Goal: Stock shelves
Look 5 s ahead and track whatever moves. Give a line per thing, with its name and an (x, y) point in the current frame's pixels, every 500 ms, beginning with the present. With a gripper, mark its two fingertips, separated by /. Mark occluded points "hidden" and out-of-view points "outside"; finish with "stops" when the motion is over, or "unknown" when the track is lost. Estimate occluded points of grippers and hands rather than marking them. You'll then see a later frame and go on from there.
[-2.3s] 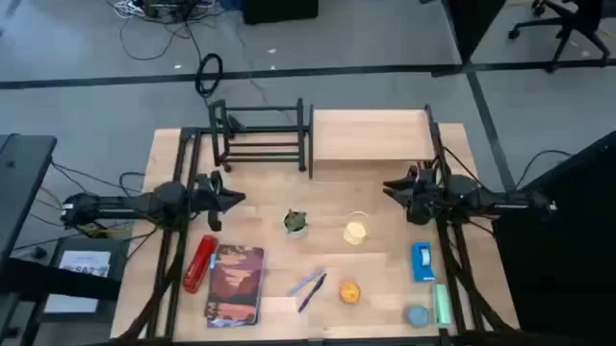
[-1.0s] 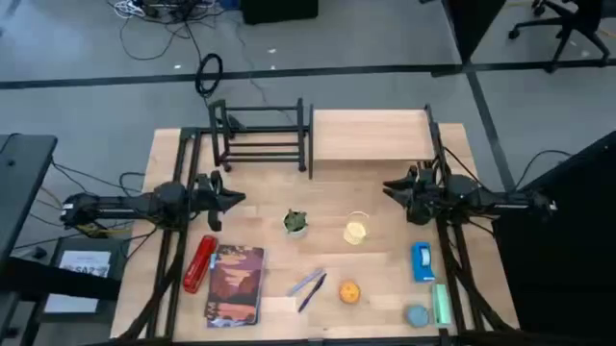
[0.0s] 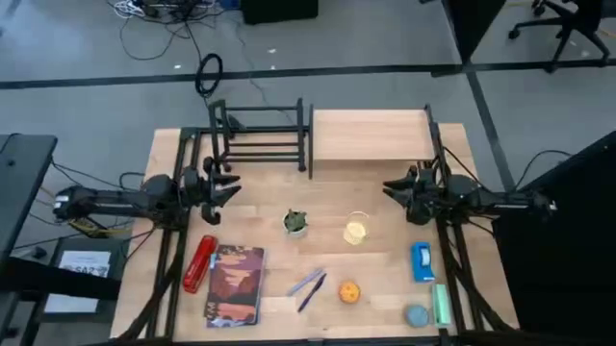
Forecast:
succulent in white pot: (295, 224) (295, 224) (295, 224) (295, 224) (295, 224) (295, 224) (301, 224) (309, 223) (318, 223) (326, 223) (333, 225)
purple and orange notebook: (235, 284) (235, 284) (235, 284) (235, 284) (235, 284) (241, 285) (251, 286) (257, 286) stops
left gripper: (241, 178)/(242, 186) (257, 189)/(258, 207) (272, 204)/(272, 224) (267, 212)/(269, 231) (269, 210)/(272, 230) (286, 218)/(289, 239) (293, 217)/(298, 237) (302, 216)/(307, 236) (310, 215)/(315, 235) (319, 215)/(322, 236) (327, 215)/(329, 238)

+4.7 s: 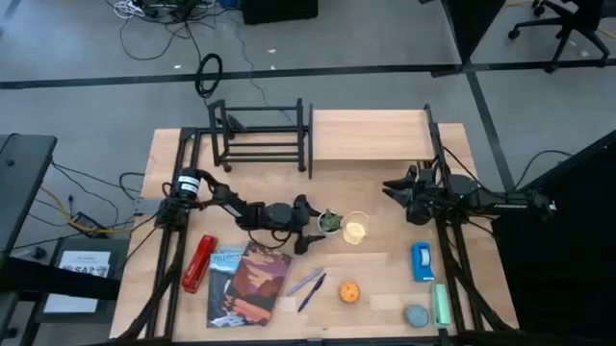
left gripper: (323, 215)/(326, 236) (329, 215)/(331, 239) (319, 215)/(321, 238) (317, 210)/(321, 233) (315, 212)/(319, 235) (316, 220)/(322, 240) (319, 232)/(327, 248) (323, 239)/(333, 249) (326, 237)/(338, 251) (327, 233)/(341, 245) (327, 225)/(343, 235)

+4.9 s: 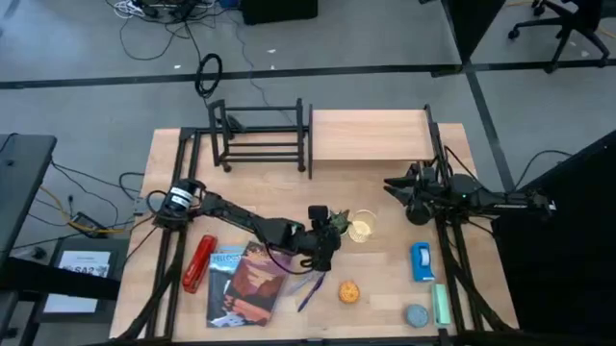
succulent in white pot: (338, 224) (338, 224) (336, 224) (336, 223) (337, 221) (347, 186) (350, 146) (335, 134) (328, 129) stops
left gripper: (327, 225)/(343, 235) (327, 224)/(343, 235) (327, 223)/(342, 233) (327, 222)/(343, 231) (329, 220)/(346, 229) (338, 185)/(355, 194) (341, 145)/(358, 154) (325, 133)/(343, 143) (320, 128)/(336, 138) stops

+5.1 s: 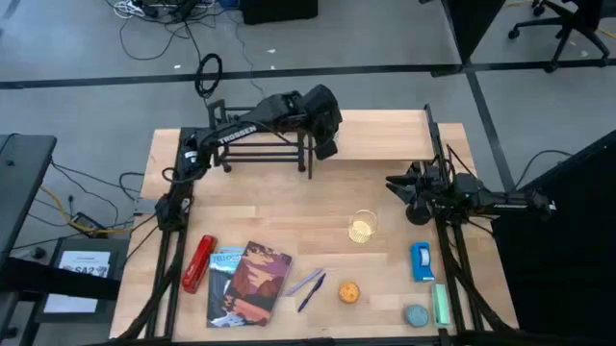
gold mesh pen cup: (362, 226) (362, 226) (362, 226) (362, 226) (362, 226) (361, 226) (355, 224) (353, 223) (349, 215) (349, 217) (351, 222)
left gripper: (317, 129)/(337, 139) (318, 134)/(341, 140) (332, 171)/(352, 187) (323, 195)/(329, 202) (323, 211)/(327, 219) (329, 220)/(334, 235) (339, 216)/(344, 238) (342, 210)/(347, 232) (341, 206)/(348, 230) (344, 209)/(352, 232) (344, 212)/(352, 233)
right gripper: (386, 178)/(385, 185) (387, 177)/(386, 185) (389, 175)/(389, 183) (385, 185)/(385, 192) (391, 195)/(390, 210) (374, 210)/(374, 223) (363, 216)/(364, 223) (365, 215)/(366, 220) (359, 208)/(360, 212) (360, 209)/(361, 214) (366, 213)/(367, 224)

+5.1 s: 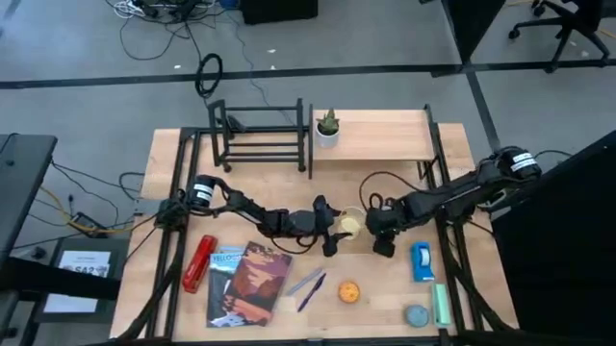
gold mesh pen cup: (351, 223) (362, 218) (384, 153) (372, 122) (374, 122) (371, 121) (366, 125) (367, 128) stops
left gripper: (345, 212)/(352, 234) (354, 209)/(365, 232) (372, 141)/(388, 164) (361, 118)/(380, 132) (364, 117)/(383, 131) (359, 119)/(382, 128) (354, 122)/(378, 128) stops
right gripper: (368, 213)/(369, 226) (390, 235)/(389, 243) (403, 235)/(404, 242) (401, 232)/(402, 240) stops

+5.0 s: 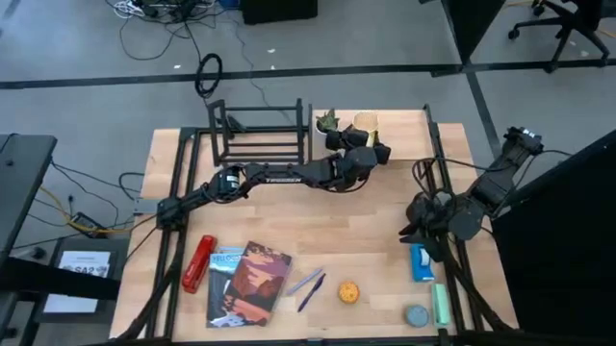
left gripper: (353, 123)/(376, 130) (354, 116)/(380, 123) (354, 115)/(379, 121) (380, 131)/(397, 149) (382, 139)/(396, 158) (375, 145)/(389, 161) (369, 151)/(383, 164) (365, 170)/(375, 181) (360, 199)/(364, 208) (348, 218)/(351, 222) (354, 228)/(354, 230)
right gripper: (398, 232)/(399, 239) (398, 232)/(399, 239) (398, 232)/(399, 239) (398, 232)/(399, 239) (398, 231)/(399, 239) (397, 231)/(398, 238) (397, 231)/(398, 238) (394, 217)/(394, 224) (390, 193)/(389, 201) (399, 187)/(399, 196) (401, 193)/(402, 201)

